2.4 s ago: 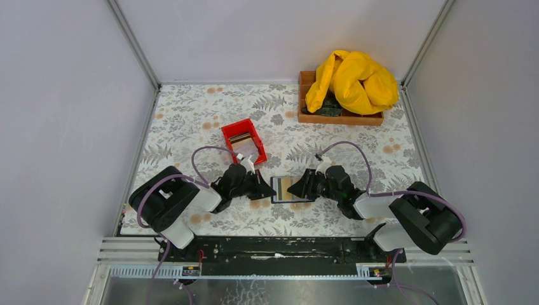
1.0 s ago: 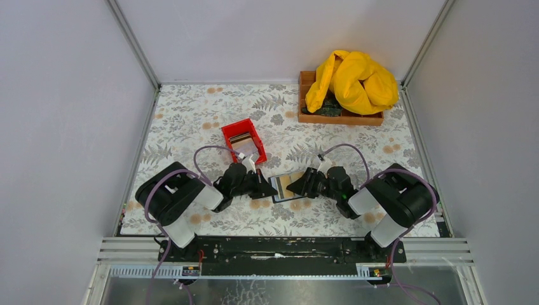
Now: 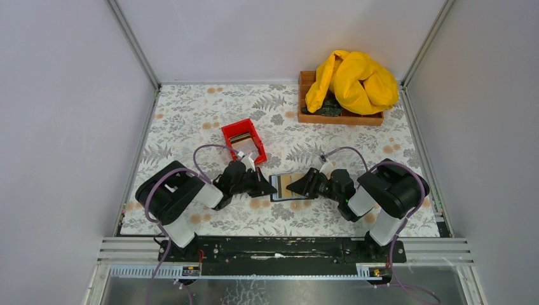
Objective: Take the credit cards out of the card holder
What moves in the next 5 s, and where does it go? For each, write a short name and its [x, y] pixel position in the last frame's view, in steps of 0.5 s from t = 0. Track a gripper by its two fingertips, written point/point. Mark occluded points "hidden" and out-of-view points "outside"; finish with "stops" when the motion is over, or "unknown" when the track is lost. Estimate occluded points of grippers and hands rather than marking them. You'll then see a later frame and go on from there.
black card holder: [291, 187] [289, 182] [287, 179] [289, 183] [282, 187] [279, 196] stops
gold card with black stripe: [286, 187] [284, 183] [282, 181] [284, 183] [278, 190] [274, 197] stops
gold card: [300, 186] [296, 178] [293, 174] [296, 177] [289, 182] [287, 193] [286, 195] stops
robot's left gripper: [277, 190]/[277, 190] [277, 190]/[277, 190] [278, 190]/[278, 190] [278, 191]/[278, 191] [280, 194]/[280, 194] [277, 187]/[277, 187] [266, 191]/[266, 191] [261, 200]/[261, 200] stops
robot's right gripper: [286, 187]/[290, 188] [285, 185]/[288, 185] [282, 179]/[286, 179] [284, 183]/[288, 183] [276, 188]/[281, 188] [275, 199]/[279, 199] stops

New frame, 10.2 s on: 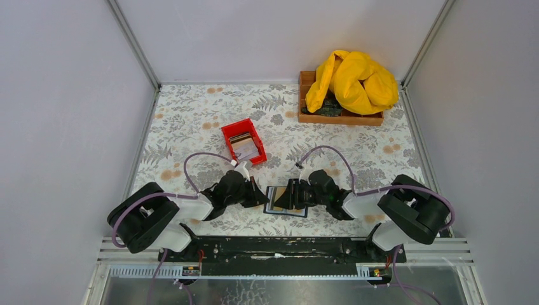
gold card with black stripe: [280, 199] [281, 194] [283, 193] [290, 192] [294, 193] [298, 190] [298, 193] [295, 204] [292, 214] stops
robot's left gripper: [269, 200]/[269, 200] [271, 200]/[271, 200] [272, 199]/[272, 199] [273, 198]/[273, 198] [274, 198]/[274, 198] [271, 198]/[272, 198] [271, 184]/[278, 187] [281, 189]/[285, 194] [288, 194]/[291, 199] [290, 200]/[291, 202] [291, 203]/[291, 203]
robot's right gripper: [274, 204]/[279, 202] [270, 198]/[275, 197] [275, 195]/[279, 195] [281, 194]/[286, 193] [289, 194]/[291, 194] [295, 191]/[295, 191] [295, 196]/[295, 196] [292, 208]/[292, 208] [290, 215]/[290, 215] stops

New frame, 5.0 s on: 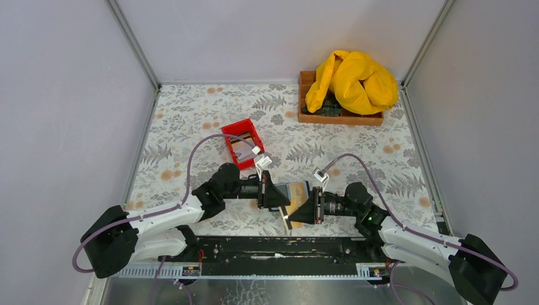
gold card with black stripe: [292, 215] [276, 185] [237, 151] [237, 141] [241, 138] [243, 140] [242, 142] stops
robot's left gripper: [292, 203]/[292, 203] [273, 175]/[273, 175] [228, 144]/[228, 144] [228, 134]/[228, 134] [234, 132]/[234, 132] [237, 128]/[237, 127] [234, 129]/[237, 127] [249, 139]/[250, 138] [268, 178]/[282, 176] [286, 190]/[301, 190] [289, 194]/[304, 193]
robot's right gripper: [289, 218]/[290, 217] [302, 201]/[307, 193] [307, 203]/[315, 197] [309, 206]/[317, 201] [310, 208]/[318, 203] [310, 210]/[317, 205] [309, 211]/[317, 206] [313, 206]/[313, 206] [312, 191]/[312, 191] stops

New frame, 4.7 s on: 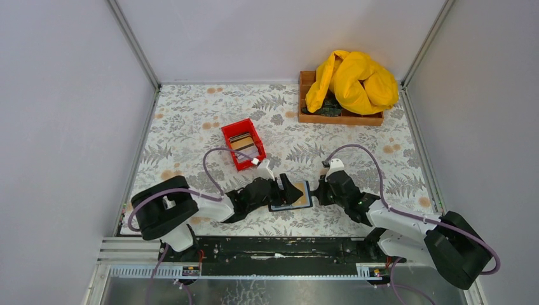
robot's left gripper: [288, 193]/[303, 192] [290, 194]/[304, 192] [290, 195]/[303, 193] [290, 196]/[300, 193] [290, 197]/[299, 195] [289, 200]/[298, 198] [290, 200]/[299, 198] [289, 199]/[295, 197] [290, 198]/[291, 197] [286, 197]/[287, 196] [285, 197]/[286, 196]
robot's right gripper: [315, 192]/[315, 192] [310, 190]/[310, 190] [307, 193]/[307, 193] [307, 193]/[307, 193] [308, 193]/[308, 193] [307, 197]/[307, 197] stops

